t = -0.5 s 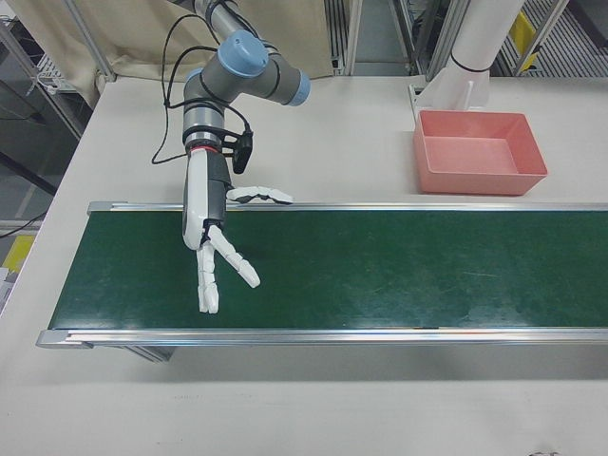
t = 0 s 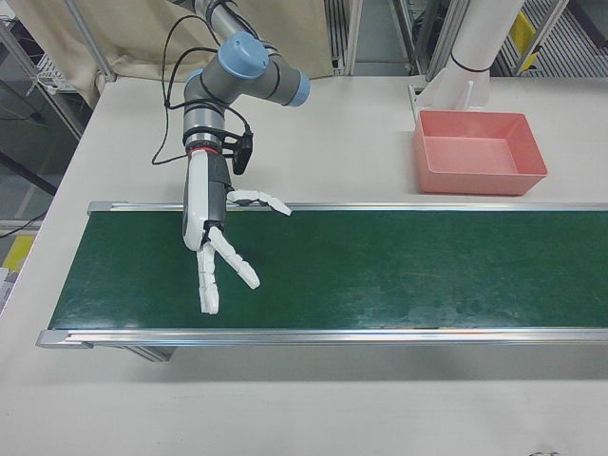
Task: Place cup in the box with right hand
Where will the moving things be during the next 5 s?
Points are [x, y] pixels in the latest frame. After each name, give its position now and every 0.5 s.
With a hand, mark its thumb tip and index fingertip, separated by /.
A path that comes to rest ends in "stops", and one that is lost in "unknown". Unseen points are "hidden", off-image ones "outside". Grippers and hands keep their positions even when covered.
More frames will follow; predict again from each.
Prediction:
blue plastic cup: hidden hidden hidden hidden hidden [606, 260] [584, 256] [547, 249] [493, 248] [433, 246] [372, 245]
white five-fingered robot hand: [290, 213]/[257, 286] [293, 210]/[260, 285] [297, 207]/[264, 284] [300, 205]/[267, 284] [304, 206]/[272, 286] [312, 206]/[285, 286] [315, 212]/[289, 287] [314, 220]/[289, 289] [316, 227]/[297, 292] [326, 222]/[308, 291] [335, 217]/[320, 290]

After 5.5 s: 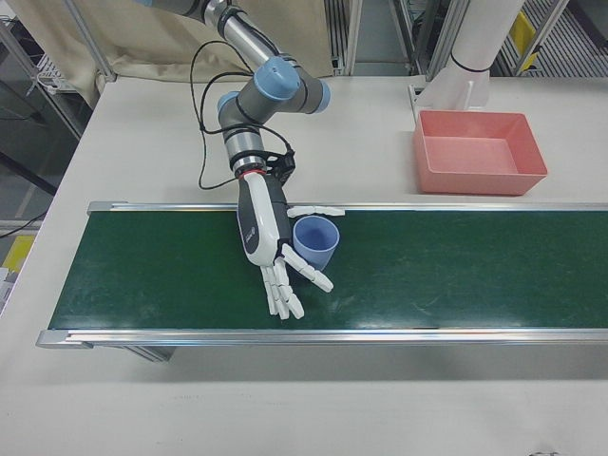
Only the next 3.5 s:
blue plastic cup: [315, 243] [344, 207] [373, 171] [428, 127] [475, 101] [468, 117] [461, 132] [457, 142]
white five-fingered robot hand: [344, 213]/[331, 289] [356, 182]/[366, 245] [369, 151]/[402, 201] [413, 111]/[457, 150] [462, 81]/[507, 113] [478, 83]/[517, 115] [493, 86]/[526, 116] [502, 87]/[532, 117]

